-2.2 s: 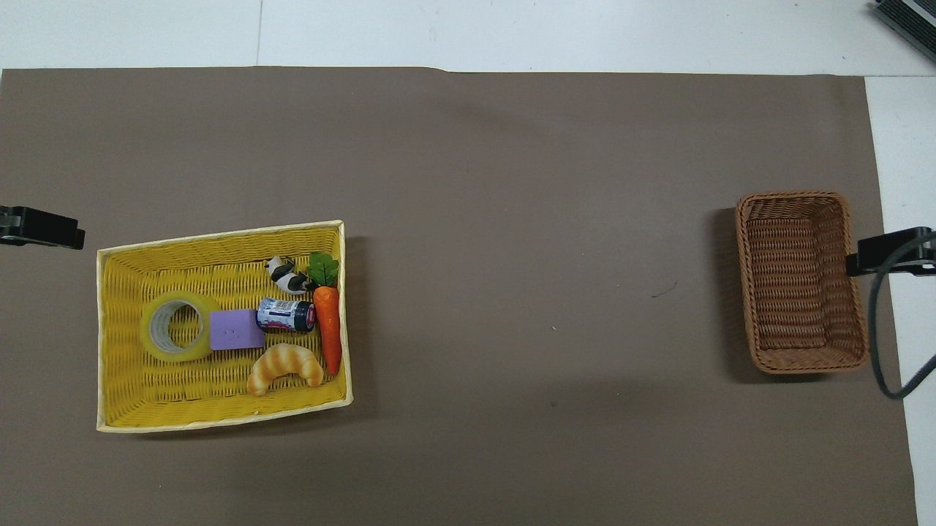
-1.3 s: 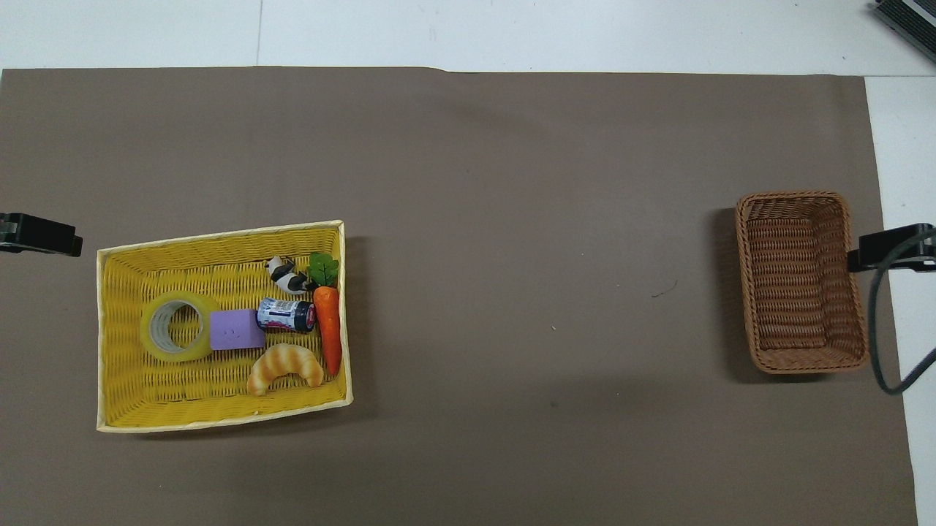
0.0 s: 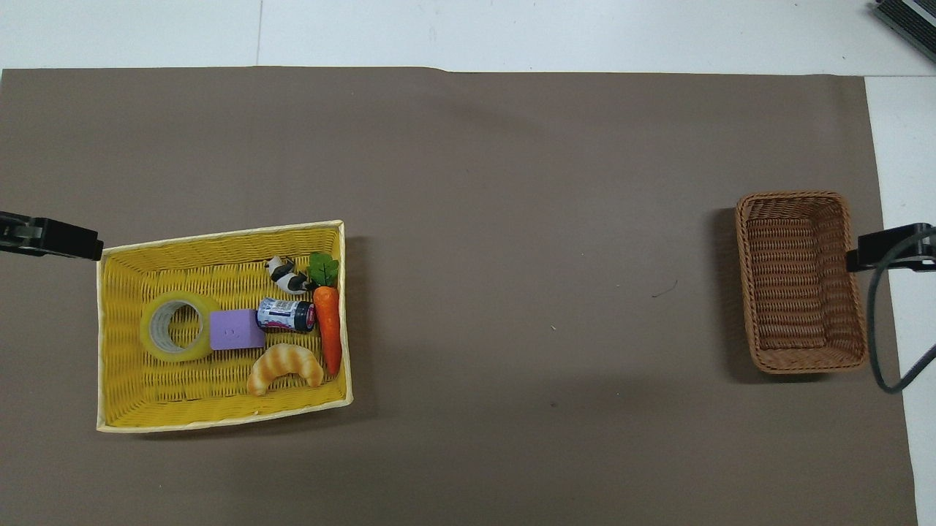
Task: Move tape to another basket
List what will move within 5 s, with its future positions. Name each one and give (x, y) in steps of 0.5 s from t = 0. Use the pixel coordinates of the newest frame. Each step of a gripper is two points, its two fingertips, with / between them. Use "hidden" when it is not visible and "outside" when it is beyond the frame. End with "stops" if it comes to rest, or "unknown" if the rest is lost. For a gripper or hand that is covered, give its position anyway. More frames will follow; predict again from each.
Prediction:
yellow tape roll: (178, 326) (178, 326) (178, 326) (178, 326) (178, 326) (178, 326) (178, 328) (173, 337) (145, 317) (134, 291) (176, 274)
left gripper: (102, 250)/(97, 245) (185, 268)/(180, 267) (184, 294)/(177, 293) (167, 322)/(158, 322) (146, 329)/(134, 333) (176, 312)/(164, 316) (184, 326)/(174, 330) (169, 328)/(160, 331) (140, 309)/(130, 310) (128, 286)/(120, 284) (166, 273)/(161, 266)
right gripper: (847, 260)/(858, 251) (847, 260)/(858, 251) (847, 260)/(858, 251) (847, 260)/(858, 251) (847, 260)/(858, 251) (847, 260)/(858, 251) (845, 260)/(857, 251) (844, 262)/(856, 253) (840, 261)/(852, 252) (797, 255)/(816, 244) (755, 248)/(779, 238)

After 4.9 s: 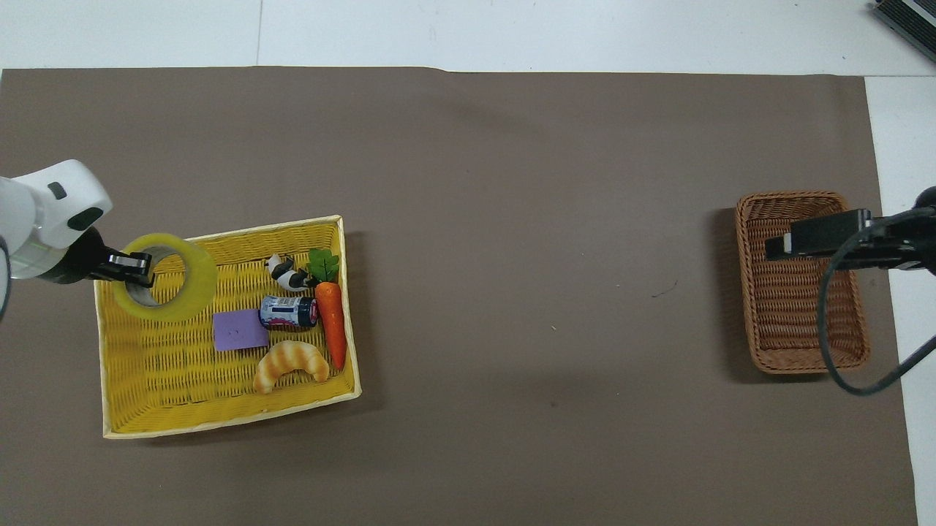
yellow tape roll: (162, 276) (231, 271) (441, 300) (548, 320) (579, 295) (594, 293) (602, 294) (627, 286) (684, 279) (808, 274) (829, 252)
left gripper: (154, 275)/(148, 267) (221, 270)/(217, 262) (430, 300)/(430, 292) (543, 320)/(543, 313) (571, 299)/(571, 292) (586, 298)/(585, 291) (594, 300)/(593, 293) (615, 295)/(620, 287) (619, 299)/(627, 292) (510, 262)/(516, 256) (360, 213)/(364, 206)
right gripper: (766, 248)/(790, 238) (712, 249)/(736, 238) (590, 251)/(613, 239) (566, 277)/(589, 269) (596, 298)/(621, 292) (601, 302)/(627, 297) (609, 301)/(622, 297) (624, 290)/(628, 285) (690, 284)/(687, 276) (817, 281)/(817, 272) (832, 259)/(835, 249)

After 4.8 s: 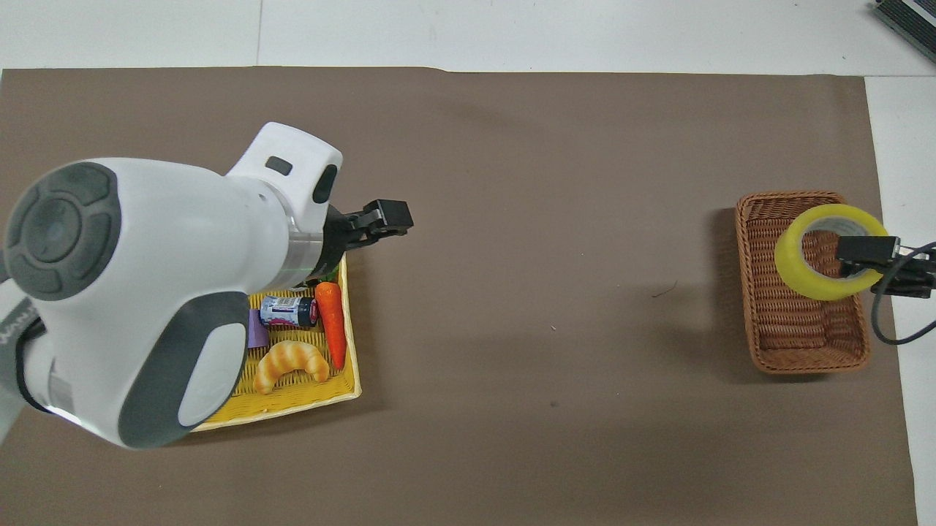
yellow tape roll: (832, 251) (823, 253) (813, 264) (804, 269) (796, 273) stops
left gripper: (405, 221)/(411, 213) (288, 200)/(290, 193) (182, 203)/(180, 194) (105, 226)/(98, 214) (97, 235)/(89, 223) (97, 235)/(89, 224) (96, 235)/(89, 224) (93, 235)/(86, 224) stops
right gripper: (837, 259)/(839, 248) (824, 259)/(829, 250) (816, 266)/(819, 260) (807, 269)/(810, 265) (792, 272)/(813, 266) (826, 230)/(845, 224) (813, 209)/(824, 200) (806, 233)/(814, 224) (824, 237)/(833, 226) (836, 244)/(847, 233) (835, 256)/(846, 246)

